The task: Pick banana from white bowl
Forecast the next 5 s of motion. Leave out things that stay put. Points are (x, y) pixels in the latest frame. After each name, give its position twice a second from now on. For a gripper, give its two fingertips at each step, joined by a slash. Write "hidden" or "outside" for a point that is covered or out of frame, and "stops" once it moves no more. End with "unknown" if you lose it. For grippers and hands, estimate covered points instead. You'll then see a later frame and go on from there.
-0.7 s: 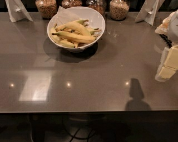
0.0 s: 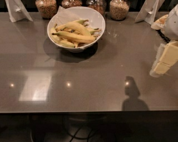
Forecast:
robot gripper: (152, 75)/(152, 27) (133, 63)/(134, 16) (113, 51)/(116, 5) (110, 49)/(114, 3) (102, 44)/(104, 6) (91, 36)/(91, 11) (84, 34)/(83, 17) (80, 36)/(78, 21) (77, 38)/(76, 24) (75, 40)/(74, 27) (76, 42)/(74, 29)

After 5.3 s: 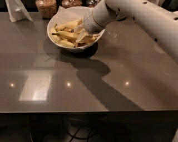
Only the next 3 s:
yellow banana: (75, 37) (75, 37) (75, 37) (75, 38) (75, 38) (74, 34) (74, 28)
robot gripper: (76, 42)/(75, 31) (77, 43)/(75, 32) (78, 44)/(76, 32) (77, 45)/(76, 33) (77, 44)/(76, 33) (77, 40)/(75, 29) (77, 34)/(75, 24)

